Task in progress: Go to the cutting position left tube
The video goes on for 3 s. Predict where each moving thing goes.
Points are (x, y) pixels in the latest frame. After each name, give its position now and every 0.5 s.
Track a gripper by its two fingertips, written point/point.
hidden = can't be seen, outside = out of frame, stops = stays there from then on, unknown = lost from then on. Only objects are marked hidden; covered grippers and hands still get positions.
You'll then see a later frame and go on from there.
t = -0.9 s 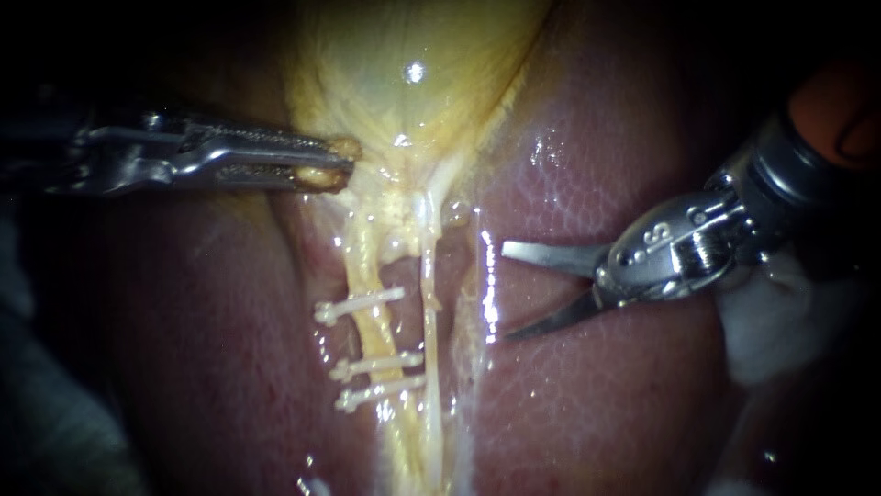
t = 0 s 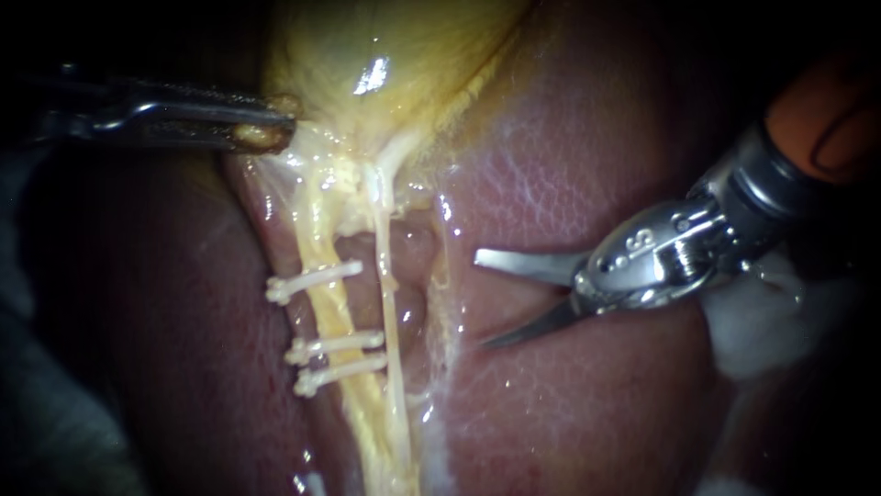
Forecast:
right gripper: (476, 256)/(480, 344) (411, 282)/(414, 362) (375, 295)/(377, 368) (357, 297)/(365, 365) (312, 304)/(321, 368) (249, 308)/(263, 371) (233, 304)/(248, 371)

